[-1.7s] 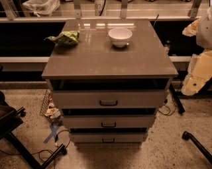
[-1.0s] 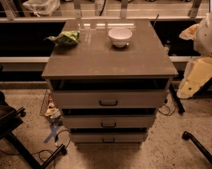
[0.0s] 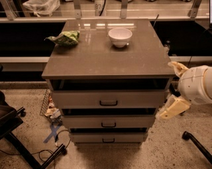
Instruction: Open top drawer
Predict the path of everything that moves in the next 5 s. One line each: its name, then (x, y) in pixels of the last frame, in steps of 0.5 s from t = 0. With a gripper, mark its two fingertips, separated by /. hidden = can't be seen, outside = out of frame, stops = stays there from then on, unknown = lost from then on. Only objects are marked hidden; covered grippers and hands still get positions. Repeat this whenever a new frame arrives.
gray drawer with black handle: (109, 94) (109, 94) (109, 94) (109, 94) (109, 94) (109, 94) (109, 94) (109, 95) (109, 97) (109, 98) (109, 103)
robot gripper: (168, 64)/(158, 117) (166, 67)/(155, 119) (157, 74)/(147, 122) (146, 82)/(138, 126) (139, 84)/(132, 125) (136, 84)/(130, 120) (137, 83)/(131, 113) (137, 88)/(134, 106) (138, 92)/(135, 106) (138, 96)/(136, 106) (139, 104)/(138, 112)

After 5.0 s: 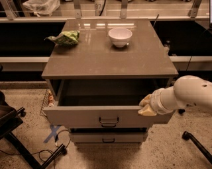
robot gripper: (139, 104)/(138, 112) (139, 105)/(139, 114) (140, 106)/(139, 115) (140, 107)/(140, 116) (140, 108)/(140, 118) (141, 109)/(140, 118) (141, 110)/(141, 119) (141, 110)/(141, 119) (141, 111)/(140, 120) (143, 102)/(143, 119) (146, 93)/(146, 117)

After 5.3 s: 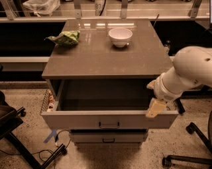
gray drawer with black handle: (109, 105) (109, 105) (109, 105) (109, 105) (109, 105) (109, 109) (109, 111) (110, 120) (110, 127) (110, 129) (110, 129)
robot gripper: (147, 87)/(148, 116) (150, 90)/(151, 100) (150, 94)/(150, 98) (147, 99)/(147, 102) (144, 104)/(144, 107) (144, 108)/(144, 111) (142, 113)/(143, 117) (141, 125)/(142, 129) (138, 140)/(139, 144) (137, 140)/(138, 143) (137, 135)/(139, 147)

